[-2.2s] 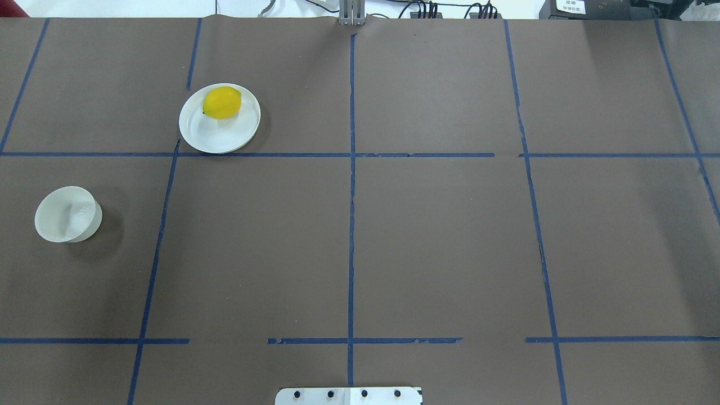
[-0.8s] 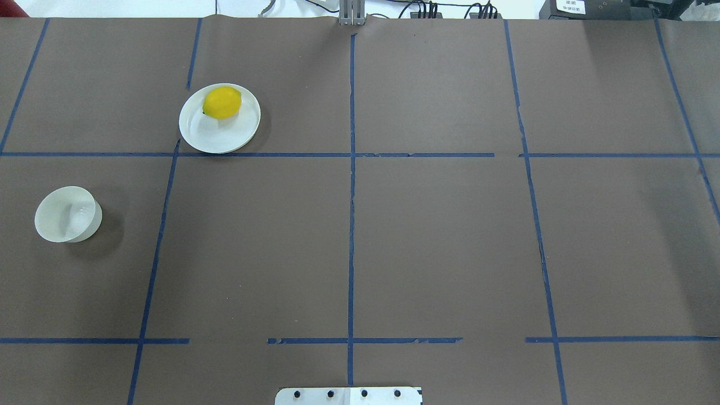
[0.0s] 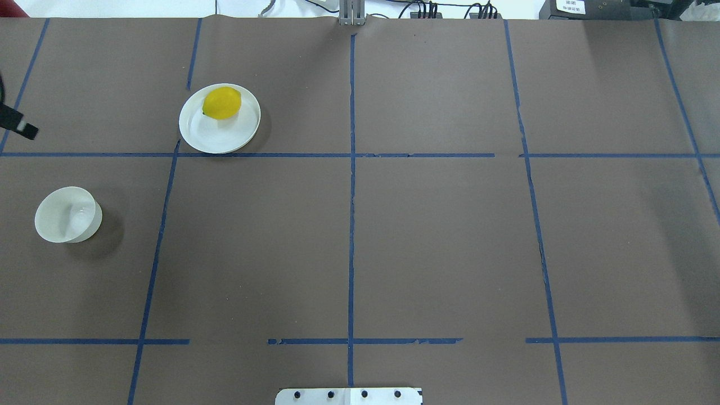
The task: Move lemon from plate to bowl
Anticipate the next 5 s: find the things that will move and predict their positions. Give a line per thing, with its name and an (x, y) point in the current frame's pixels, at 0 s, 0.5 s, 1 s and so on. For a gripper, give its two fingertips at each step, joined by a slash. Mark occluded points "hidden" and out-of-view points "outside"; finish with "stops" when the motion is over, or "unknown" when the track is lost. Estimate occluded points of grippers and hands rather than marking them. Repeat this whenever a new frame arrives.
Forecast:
yellow lemon: (222, 102) (222, 102) (222, 102) (222, 102) (222, 102) (222, 103) (224, 104) (226, 104) (197, 114) (141, 139) (71, 187)
black robot gripper: (33, 136)/(36, 129) (169, 125)/(174, 119) (210, 100)/(215, 96) (223, 102)/(227, 97) (229, 111)/(234, 105) (232, 118)/(236, 111) (234, 123)/(238, 114) (233, 122)/(238, 114) (203, 133)/(208, 124) (146, 161)/(151, 150) (82, 206)/(86, 195)

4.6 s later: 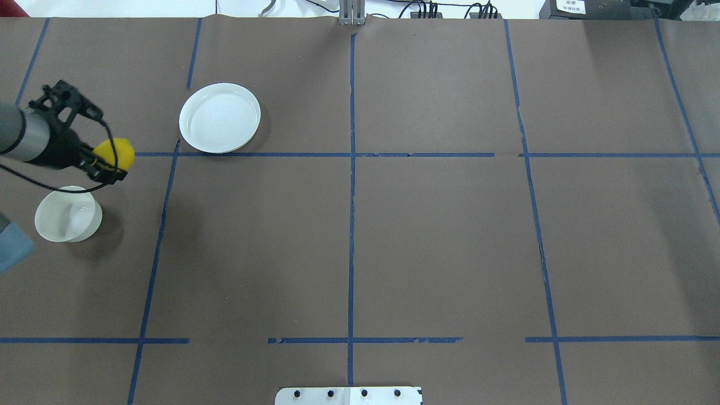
yellow lemon: (114, 155) (63, 193) (49, 211) (54, 218) (58, 225) stops
black robot gripper: (119, 179)/(124, 168) (76, 211)/(79, 200) (64, 223)/(66, 214) (69, 226)/(71, 217) (74, 228)/(76, 220) outside outside outside outside outside outside

